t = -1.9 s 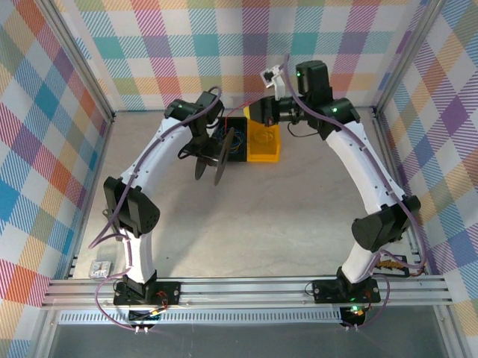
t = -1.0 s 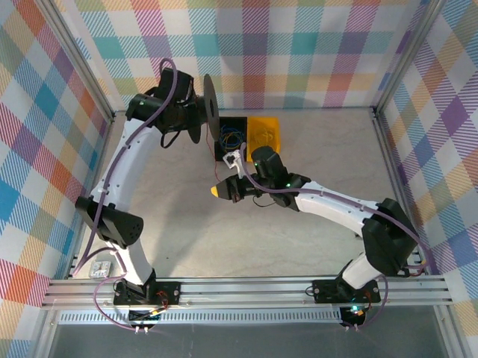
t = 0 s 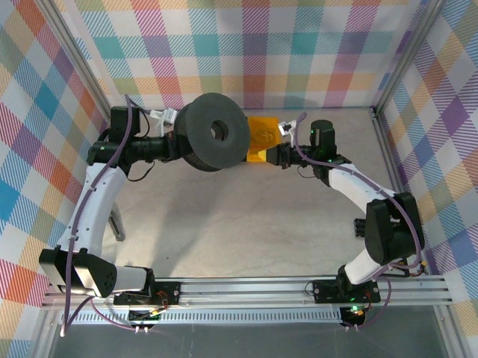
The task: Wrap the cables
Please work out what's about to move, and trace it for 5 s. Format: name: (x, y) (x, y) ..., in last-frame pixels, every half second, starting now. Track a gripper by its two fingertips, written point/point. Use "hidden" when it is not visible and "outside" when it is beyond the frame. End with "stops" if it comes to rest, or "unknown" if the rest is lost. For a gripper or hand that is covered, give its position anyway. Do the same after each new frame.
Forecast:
dark grey spool: (212, 132) (226, 149) (232, 153) (239, 156) (242, 158) (242, 159) (245, 159) (249, 159) (229, 175) (218, 172) (223, 156)
red cable: (217, 139) (228, 150) (235, 153) (242, 157) (246, 159) (246, 162) (248, 163) (252, 163) (231, 181) (219, 181) (223, 165)
robot's left gripper: (195, 144)/(196, 144) (204, 161)/(205, 162) (212, 158)/(213, 159) (216, 159)/(217, 160) (214, 159)/(215, 160) (214, 160)/(215, 162) (217, 163)/(218, 165) (225, 160)/(226, 162) (213, 165)/(214, 166) (198, 166)/(199, 167) (203, 153)/(204, 154)
robot's right gripper: (261, 152)/(262, 152) (262, 145)/(262, 145) (269, 138)/(269, 138) (275, 143)/(275, 143) (277, 147)/(277, 147) (275, 141)/(276, 141) (276, 143)/(276, 143) (281, 140)/(281, 140) (281, 133)/(285, 127) (288, 141)/(304, 126) (260, 175)/(275, 163)

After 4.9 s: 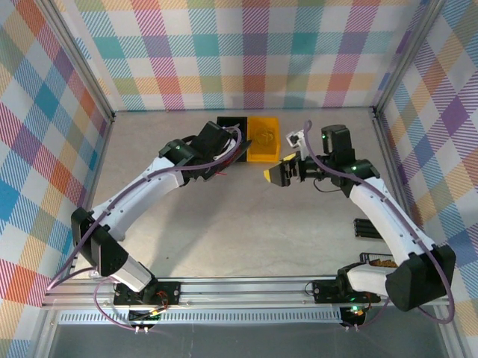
dark grey spool: (223, 154) (225, 161) (226, 165) (226, 165) (226, 166) (224, 164) (214, 154) (205, 128) (198, 109) (202, 124) (208, 147)
red cable: (223, 164) (226, 169) (227, 171) (227, 171) (230, 167) (231, 160) (227, 148) (217, 147) (207, 136) (205, 140) (205, 148)
robot's left gripper: (201, 151)/(202, 152) (210, 159)/(211, 160) (213, 163)/(214, 164) (214, 162)/(215, 163) (213, 162)/(214, 163) (208, 164)/(209, 165) (198, 157)/(200, 157) (190, 132)/(192, 133) (185, 120)/(186, 119) (187, 134)/(188, 134) (188, 161)/(189, 162)
robot's right gripper: (266, 171)/(280, 161) (242, 170)/(253, 159) (232, 173)/(242, 163) (230, 174)/(234, 170) (236, 168)/(236, 168) (265, 128)/(265, 128) (263, 130)/(263, 130) (231, 181)/(231, 181) (223, 191)/(223, 191) (258, 159)/(258, 159) (281, 147)/(281, 147)

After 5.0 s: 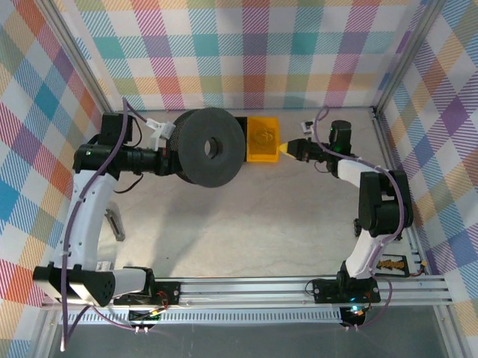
dark grey spool: (208, 147) (203, 151) (208, 154) (218, 156) (221, 157) (222, 155) (222, 147) (222, 140) (222, 133) (218, 131) (221, 143)
red cable: (205, 148) (188, 144) (208, 147) (220, 150) (223, 156) (224, 156) (223, 153) (222, 153) (223, 152) (224, 144) (226, 147)
robot's left gripper: (188, 161)/(189, 161) (181, 162)/(183, 162) (190, 157)/(192, 158) (204, 156)/(206, 157) (207, 156)/(209, 157) (208, 156)/(210, 157) (206, 155)/(208, 156) (205, 143)/(207, 144) (202, 144)/(203, 145) (200, 144)/(202, 143) (202, 159)/(203, 160)
robot's right gripper: (280, 147)/(280, 147) (279, 139)/(280, 139) (246, 142)/(260, 125) (220, 148)/(234, 126) (219, 140)/(225, 131) (221, 132)/(222, 131) (223, 148)/(224, 147) (210, 199)/(210, 199) (239, 202)/(239, 202) (258, 173)/(259, 173) (264, 150)/(264, 150)

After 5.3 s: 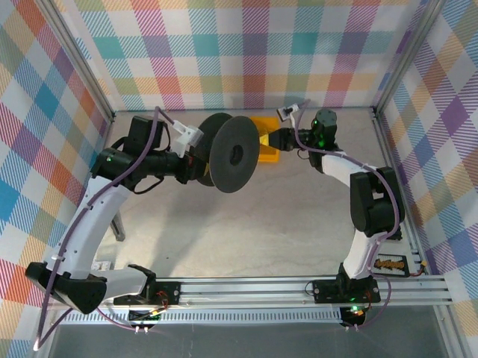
dark grey spool: (226, 152) (238, 160) (248, 163) (251, 165) (255, 167) (248, 172) (239, 177) (235, 178) (225, 180) (240, 172) (246, 171)
red cable: (228, 152) (239, 157) (250, 165) (254, 169) (258, 172) (251, 177) (243, 183) (238, 183) (229, 185) (244, 179) (250, 178)
robot's left gripper: (206, 165)/(207, 166) (214, 166)/(215, 168) (221, 165)/(222, 167) (226, 165)/(227, 167) (231, 166)/(232, 168) (227, 171)/(228, 172) (223, 174)/(224, 175) (212, 179)/(213, 181) (205, 170)/(205, 171) (218, 165)/(218, 167) (227, 166)/(227, 168)
robot's right gripper: (261, 136)/(261, 136) (265, 133)/(265, 133) (276, 138)/(276, 138) (274, 141)/(274, 141) (269, 148)/(269, 148) (257, 161)/(257, 161) (251, 168)/(251, 168) (253, 154)/(262, 143) (279, 140)/(294, 133) (269, 138)/(282, 143) (261, 144)/(275, 150)

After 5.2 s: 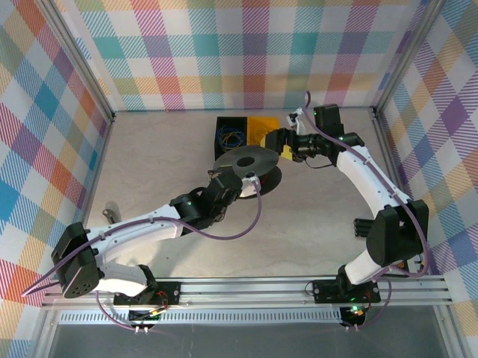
dark grey spool: (248, 172) (249, 171) (251, 171) (257, 173) (254, 189) (248, 202) (245, 205) (242, 209) stops
red cable: (252, 178) (252, 177) (253, 177) (258, 177) (253, 193) (247, 206) (243, 210) (240, 214) stops
robot's left gripper: (229, 166)/(229, 167) (230, 165)/(231, 166) (232, 168)/(233, 169) (221, 155)/(237, 184) (168, 148)/(200, 161) (158, 157)/(190, 159) (155, 167)/(186, 166) (147, 168)/(176, 164) (134, 185)/(161, 178) (141, 182)/(167, 178) (144, 176)/(169, 172)
robot's right gripper: (262, 145)/(277, 150) (258, 148)/(272, 153) (264, 157)/(267, 159) (266, 156)/(266, 156) (265, 182)/(266, 183) (254, 198)/(255, 198) (256, 204)/(263, 207) (269, 188)/(289, 188) (304, 181)/(330, 174) (313, 176)/(338, 173) (317, 172)/(342, 171)

